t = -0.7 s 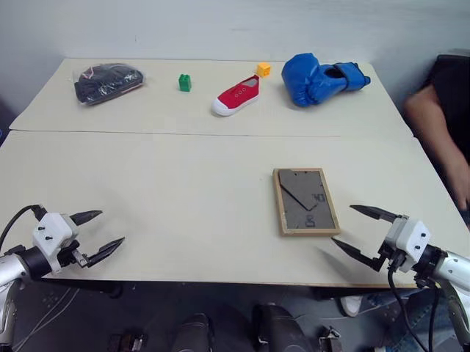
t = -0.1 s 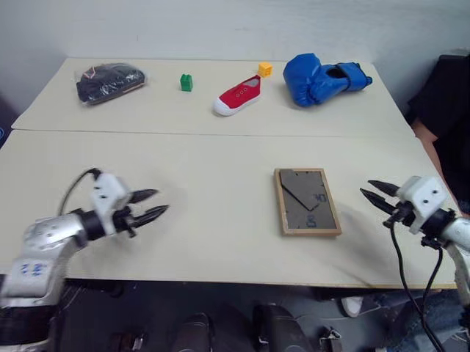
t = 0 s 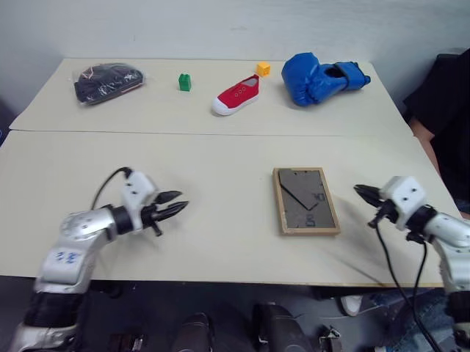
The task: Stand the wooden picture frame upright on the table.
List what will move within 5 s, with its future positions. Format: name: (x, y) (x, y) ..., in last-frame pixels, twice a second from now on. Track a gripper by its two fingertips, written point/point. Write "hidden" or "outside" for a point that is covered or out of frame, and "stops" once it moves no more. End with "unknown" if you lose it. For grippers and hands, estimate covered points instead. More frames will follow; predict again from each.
wooden picture frame: (305, 202) (271, 204) (237, 206) (234, 209) (236, 207) (236, 205) (222, 193) (227, 190) (230, 200) (225, 206) (216, 198)
left gripper: (183, 193)/(189, 202) (194, 201)/(198, 206) (206, 209)/(207, 211) (195, 216)/(194, 218) (216, 214)/(211, 217) (235, 211)/(231, 216) (222, 208)/(219, 213) (224, 210)/(221, 215) (228, 215)/(224, 219) (224, 215)/(220, 218) (213, 202)/(210, 206)
right gripper: (355, 185)/(353, 188) (309, 192)/(307, 194) (262, 198)/(262, 201) (264, 210)/(263, 213) (264, 212)/(263, 215) (262, 214)/(261, 217) (278, 193)/(274, 211) (235, 157)/(229, 194) (229, 163)/(228, 209) (250, 169)/(250, 218) (275, 151)/(266, 192)

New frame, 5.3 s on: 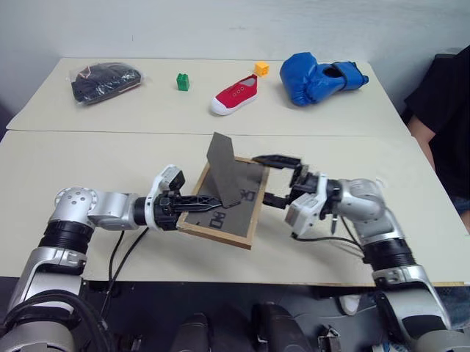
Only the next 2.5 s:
wooden picture frame: (225, 199) (232, 203) (242, 173) (286, 147) (287, 149) (296, 149)
left gripper: (222, 202)/(219, 207) (230, 206)/(226, 210) (148, 172)/(155, 178) (167, 180)/(181, 211) (173, 177)/(185, 210) (168, 184)/(180, 216)
right gripper: (251, 158)/(244, 194) (245, 179)/(246, 189) (255, 156)/(254, 164) (275, 166)/(280, 163) (274, 169)/(279, 166) (285, 201)/(297, 185)

